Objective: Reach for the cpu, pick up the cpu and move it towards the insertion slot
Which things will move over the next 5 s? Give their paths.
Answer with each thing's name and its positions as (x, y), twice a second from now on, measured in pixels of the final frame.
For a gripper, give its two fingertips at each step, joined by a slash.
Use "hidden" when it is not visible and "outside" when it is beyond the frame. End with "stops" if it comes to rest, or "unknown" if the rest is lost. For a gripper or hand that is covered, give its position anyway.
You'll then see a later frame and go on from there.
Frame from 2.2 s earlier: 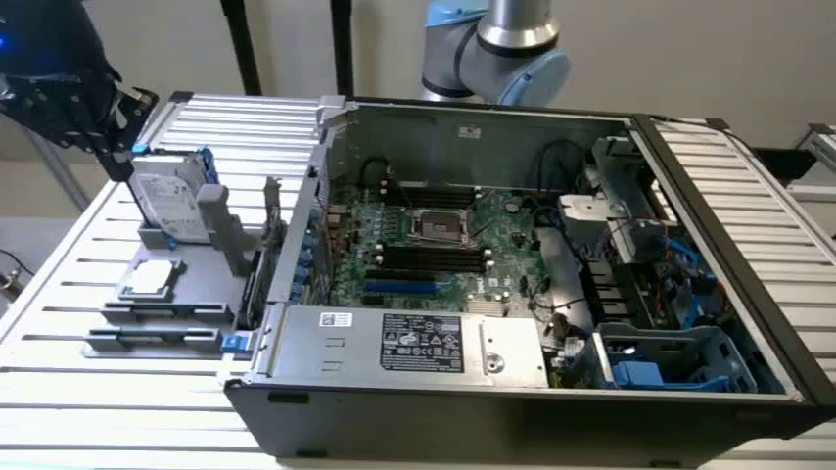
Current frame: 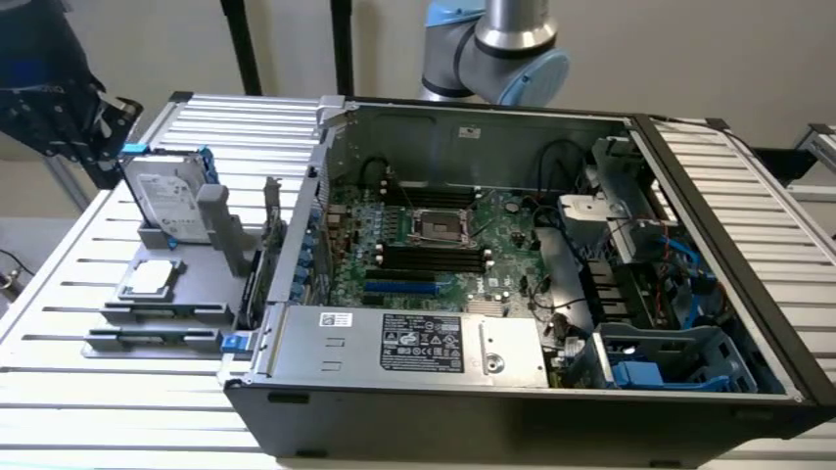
gripper: (111, 182)/(110, 182) (101, 190)/(101, 190) (96, 194)/(96, 194) (97, 194)/(93, 194) (110, 195)/(81, 195) (122, 198)/(72, 197) (133, 202)/(67, 200) (138, 208)/(73, 206) (141, 214)/(78, 212) (145, 220)/(82, 218) (148, 225)/(86, 224)

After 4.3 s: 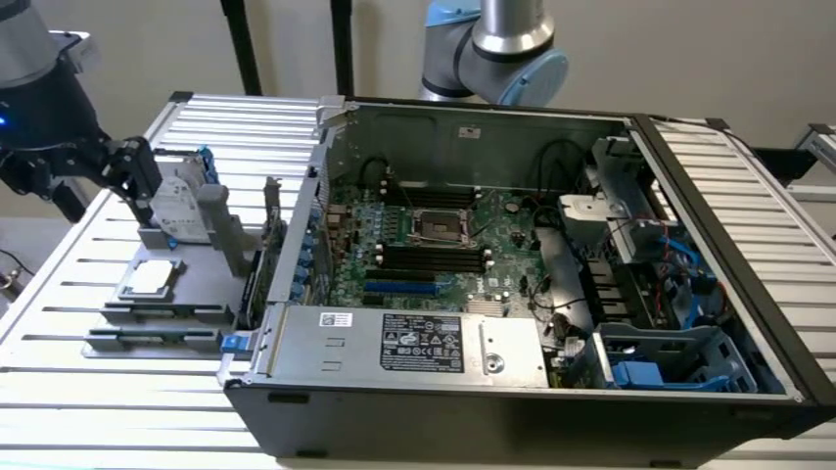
gripper: (143, 217)/(80, 216) (146, 223)/(84, 222) (149, 229)/(88, 227) (152, 234)/(92, 233) (156, 239)/(96, 238) (158, 244)/(100, 243) (161, 249)/(103, 248) (164, 254)/(107, 253) (166, 259)/(110, 258) (169, 263)/(113, 263) (171, 268)/(116, 267)

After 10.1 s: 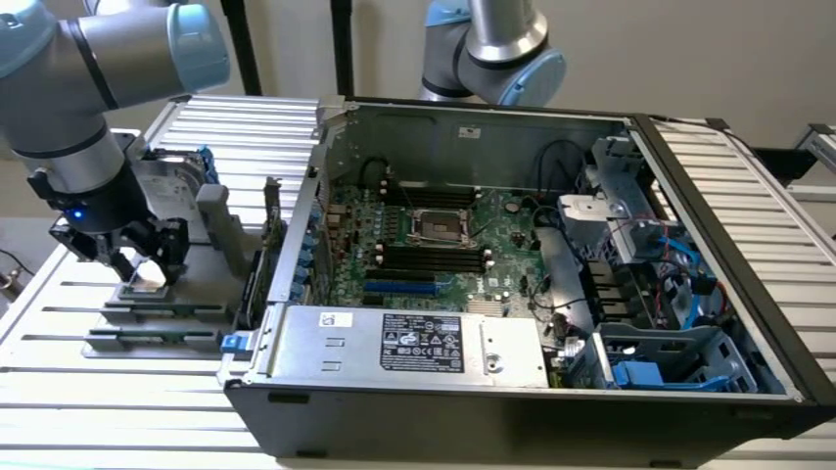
silver square CPU: (149, 277) (147, 274) (146, 272) (145, 269) (142, 263) (137, 251) (132, 239) (128, 227) (137, 213) (149, 198) (162, 183)
gripper: (172, 275)/(124, 274) (169, 276)/(128, 275) (167, 276)/(130, 275) (164, 272)/(128, 271) (159, 263)/(121, 262) (153, 251)/(114, 250) (149, 240)/(108, 238) (151, 227)/(109, 226) (161, 214)/(118, 213) (175, 200)/(130, 198) (190, 185)/(144, 183)

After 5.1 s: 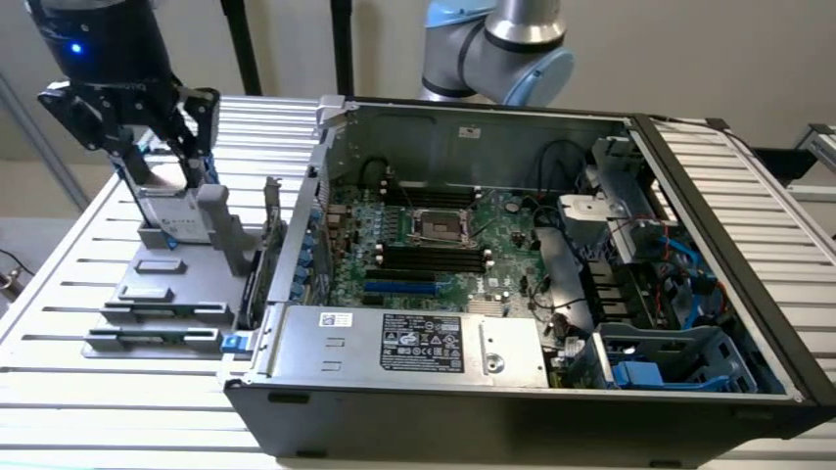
silver square CPU: (165, 180) (183, 169) (204, 161) (227, 154) (251, 150) (275, 147) (299, 143) (322, 141) (346, 141) (369, 141) (387, 139)
gripper: (193, 182)/(147, 179) (212, 169)/(165, 167) (234, 162)/(187, 159) (256, 156)/(209, 153) (279, 150)/(232, 148) (303, 147)/(255, 145) (326, 145)/(279, 143) (349, 144)/(302, 142) (372, 145)/(326, 142) (395, 145)/(349, 143) (418, 146)/(373, 144)

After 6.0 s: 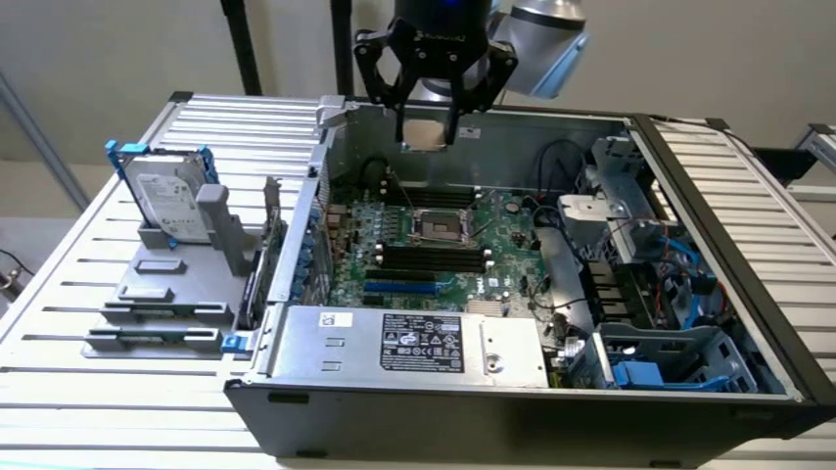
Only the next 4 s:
silver square CPU: (423, 136) (429, 133) (434, 131) (439, 129) (444, 127) (447, 125) (450, 123) stops
gripper: (446, 140)/(403, 137) (450, 136)/(408, 133) (454, 135)/(413, 132) (459, 133)/(418, 130) (464, 131)/(424, 128) (467, 129)/(427, 126) (469, 128)/(429, 125) stops

